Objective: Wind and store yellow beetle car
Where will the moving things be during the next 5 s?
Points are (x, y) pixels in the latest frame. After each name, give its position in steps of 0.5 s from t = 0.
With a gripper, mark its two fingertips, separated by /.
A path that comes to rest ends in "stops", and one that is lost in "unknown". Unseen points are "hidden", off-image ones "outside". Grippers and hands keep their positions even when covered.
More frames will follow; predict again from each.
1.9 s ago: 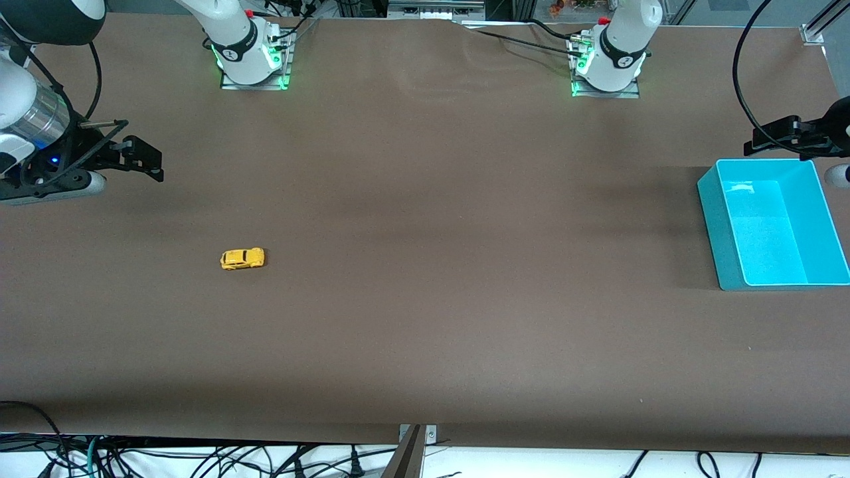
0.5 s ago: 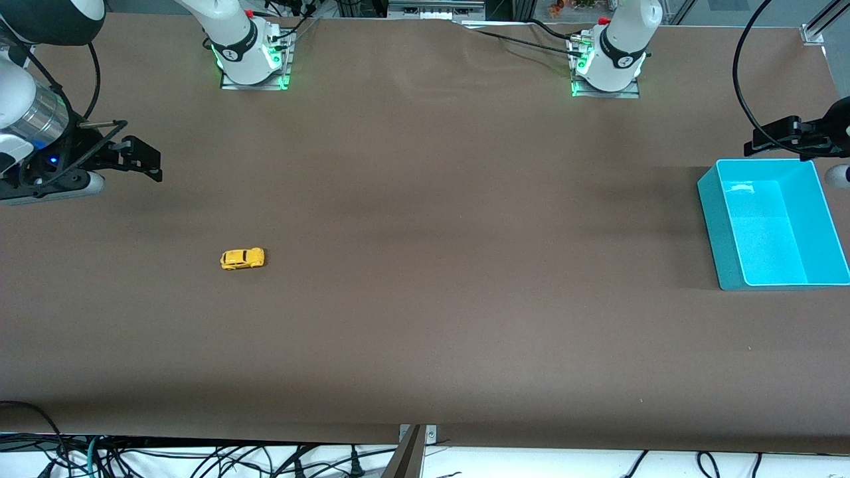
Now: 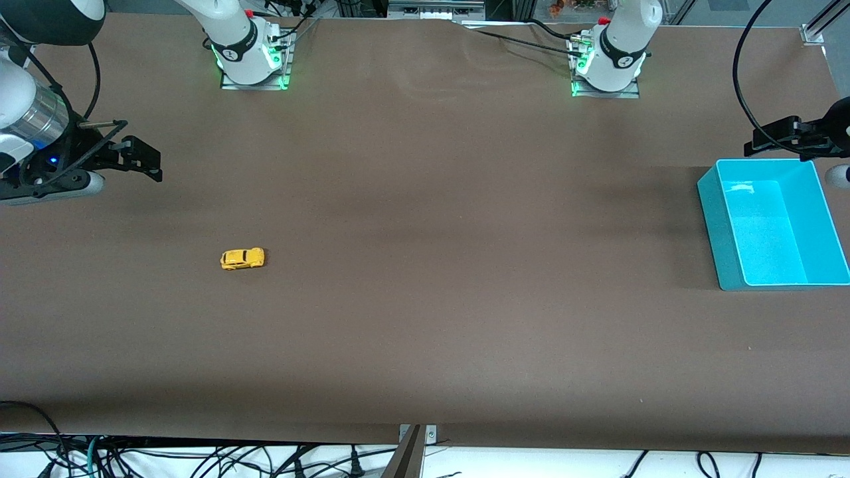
robot's left gripper: (748, 150)/(798, 155) (748, 150)/(798, 155) (748, 150)/(798, 156) (748, 151)/(798, 156) (747, 153)/(798, 158) (747, 153)/(797, 158) (742, 154)/(792, 160) (739, 153)/(784, 175) (737, 155)/(775, 186) (734, 155)/(767, 191) (726, 158)/(756, 197)
robot's right gripper: (104, 184)/(157, 177) (104, 184)/(157, 177) (104, 184)/(157, 177) (105, 183)/(158, 177) (120, 186)/(170, 175) (163, 204)/(206, 189) (203, 224)/(231, 195) (222, 250)/(233, 215) (227, 264)/(230, 230) (236, 274)/(237, 241) (244, 266)/(244, 251)

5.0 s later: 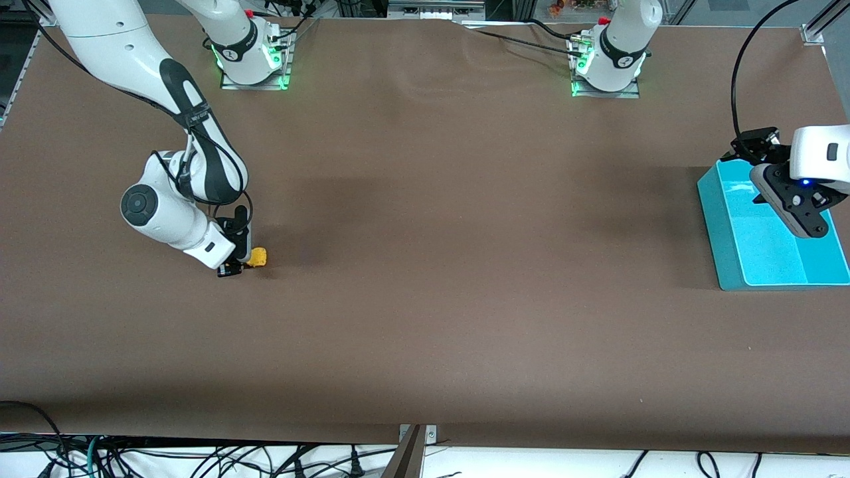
yellow beetle toy car: (244, 259) (239, 259) (235, 259) (229, 259) (205, 257) (180, 255) (172, 253) (188, 251) (316, 236) (447, 221) (546, 208)
robot's left gripper: (726, 158)/(756, 196) (725, 161)/(752, 200) (730, 161)/(757, 200) (730, 163)/(757, 201) (727, 164)/(755, 203) (723, 165)/(751, 204) (715, 168)/(743, 206) (709, 169)/(737, 207) (709, 169)/(736, 207) (705, 175)/(731, 213) (681, 183)/(698, 220)
robot's right gripper: (244, 266)/(244, 251) (247, 266)/(247, 250) (242, 266)/(242, 250) (227, 266)/(228, 251) (208, 266)/(208, 251) (180, 264)/(181, 248) (166, 261)/(166, 246) (172, 267)/(173, 238) (176, 276)/(176, 244) (168, 281)/(173, 246) (134, 265)/(154, 227)

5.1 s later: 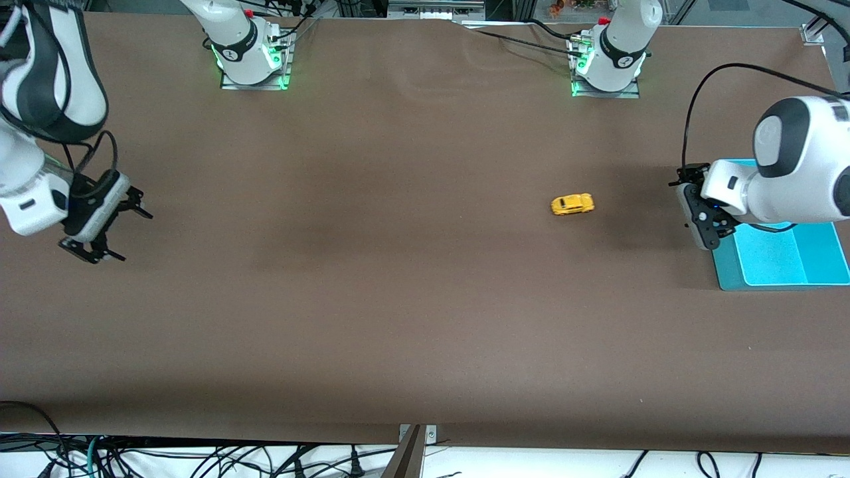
yellow beetle toy car: (572, 204) (612, 199) (614, 199) (616, 199) (616, 199) (616, 199) (616, 199) (616, 199) (617, 199) (623, 199) (669, 199)
robot's left gripper: (673, 185)/(687, 222) (658, 182)/(671, 218) (646, 185)/(657, 219) (632, 189)/(643, 221) (614, 192)/(622, 223) (612, 188)/(619, 220) (617, 187)/(624, 219) (616, 181)/(622, 213) (613, 181)/(620, 211) (617, 190)/(621, 206) (672, 187)/(675, 205)
robot's right gripper: (120, 256)/(146, 218) (109, 230)/(150, 200) (109, 191)/(155, 175) (97, 150)/(147, 144) (81, 142)/(134, 136) (76, 146)/(128, 140) (73, 150)/(124, 143) (70, 153)/(122, 146) (47, 151)/(101, 145) (28, 148)/(83, 144) (28, 148)/(83, 144)

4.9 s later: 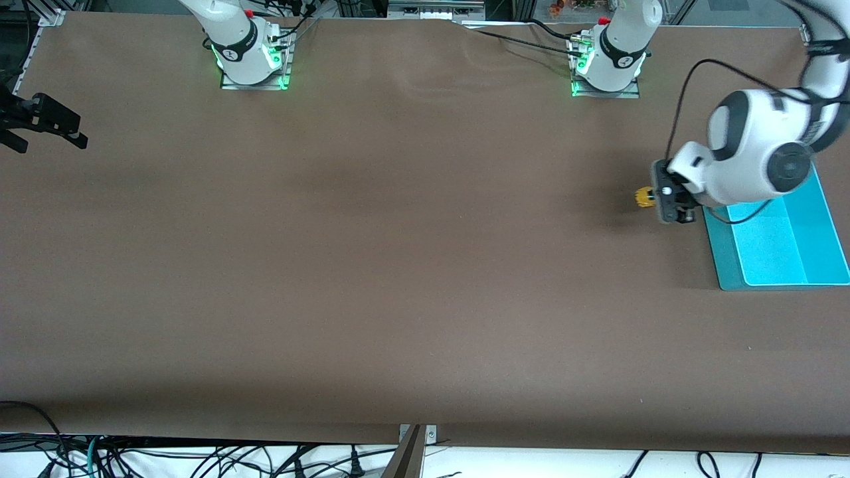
yellow beetle toy car: (657, 197) (724, 213) (762, 225) stops
robot's left gripper: (658, 186)/(660, 204) (739, 199)/(739, 218) (759, 219)/(757, 237) (760, 216)/(756, 233) (758, 215)/(756, 231) (758, 214)/(755, 234) (787, 192)/(781, 228) (779, 173)/(797, 214) (702, 151)/(752, 172) (722, 149)/(771, 150) (713, 139)/(762, 145)

